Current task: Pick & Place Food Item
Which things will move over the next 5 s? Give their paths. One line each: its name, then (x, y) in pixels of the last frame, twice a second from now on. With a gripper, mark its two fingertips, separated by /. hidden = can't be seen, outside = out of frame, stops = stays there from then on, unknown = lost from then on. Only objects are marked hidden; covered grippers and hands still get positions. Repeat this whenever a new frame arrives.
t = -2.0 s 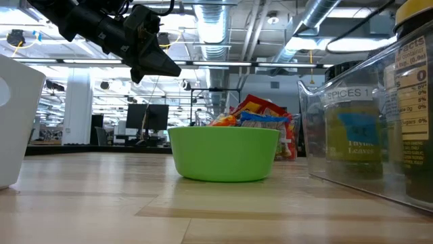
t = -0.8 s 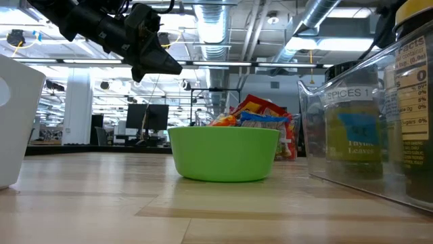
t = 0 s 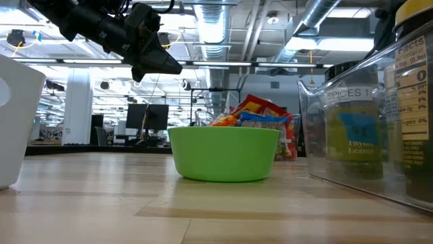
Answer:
robot's right gripper: outside outside outside outside outside outside outside outside outside outside (428, 167)/(428, 167)

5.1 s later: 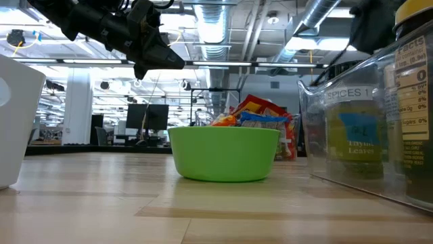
metal spoon: hidden hidden hidden (310, 73) (281, 81) (241, 80) (227, 78) stops
robot's left gripper: (184, 61)/(185, 59) (186, 58)/(187, 56) (186, 58)/(187, 56) (186, 58)/(187, 56) (188, 55)/(188, 53) (193, 39)/(194, 36) (194, 34)/(194, 31) (194, 31)/(195, 28) (193, 35)/(194, 29) (194, 46)/(197, 31) (208, 52)/(211, 38)
robot's right gripper: (408, 157)/(409, 157) (349, 116)/(349, 116) (316, 81)/(316, 81) (309, 68)/(309, 68) (275, 86)/(275, 86) (232, 79)/(232, 79) (224, 77)/(224, 77) stops

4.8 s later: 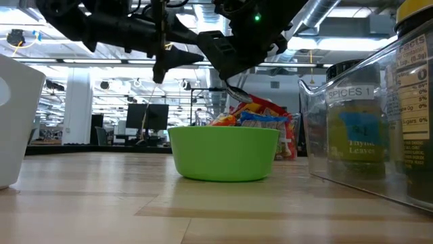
robot's left gripper: (204, 53)/(207, 39) (208, 51)/(211, 41) (209, 48)/(210, 45) (209, 47)/(209, 46) (209, 48)/(209, 47) (209, 47)/(209, 47) outside outside outside outside outside
robot's right gripper: (224, 78)/(224, 78) (224, 80)/(224, 80) (224, 81)/(224, 81) (223, 82)/(225, 81) (222, 86)/(229, 84) (232, 67)/(239, 65) (278, 43)/(281, 41) (293, 63)/(294, 63) (287, 63)/(287, 63) (275, 58)/(275, 58) (273, 70)/(273, 70)

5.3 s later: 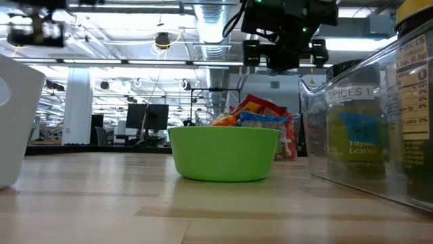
robot's left gripper: outside outside outside outside outside outside outside outside outside (184, 23)/(184, 23) (193, 55)/(193, 55)

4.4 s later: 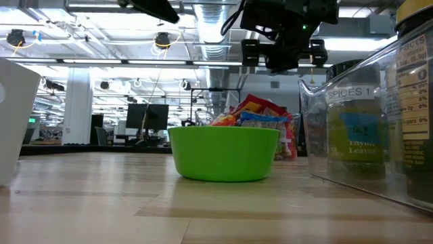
robot's left gripper: (178, 14)/(179, 14) (189, 52)/(189, 52) (197, 53)/(197, 53) (197, 53)/(197, 53) (197, 53)/(197, 53) (198, 52)/(198, 52) (211, 36)/(211, 36) (199, 16)/(199, 15) outside outside outside
robot's right gripper: (272, 73)/(272, 73) (271, 76)/(271, 76) (270, 88)/(270, 88) (269, 107)/(269, 107) (265, 120)/(265, 120) (253, 113)/(253, 113) (242, 108)/(242, 108) (239, 105)/(239, 105) (233, 102)/(233, 102) stops

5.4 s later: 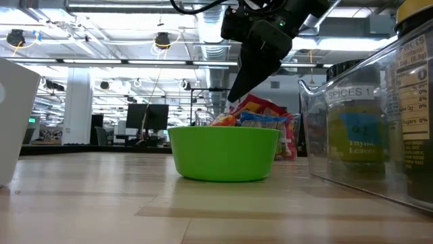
robot's left gripper: outside outside outside outside outside (122, 13)/(122, 13) (124, 43)/(124, 42) (124, 47)/(124, 47) stops
robot's right gripper: (231, 100)/(231, 100) (229, 99)/(229, 99) (228, 98)/(228, 98) (228, 99)/(228, 99) (228, 98)/(228, 98) (228, 99)/(228, 99) (228, 99)/(228, 99) (222, 83)/(222, 83) (261, 8)/(261, 8) outside outside

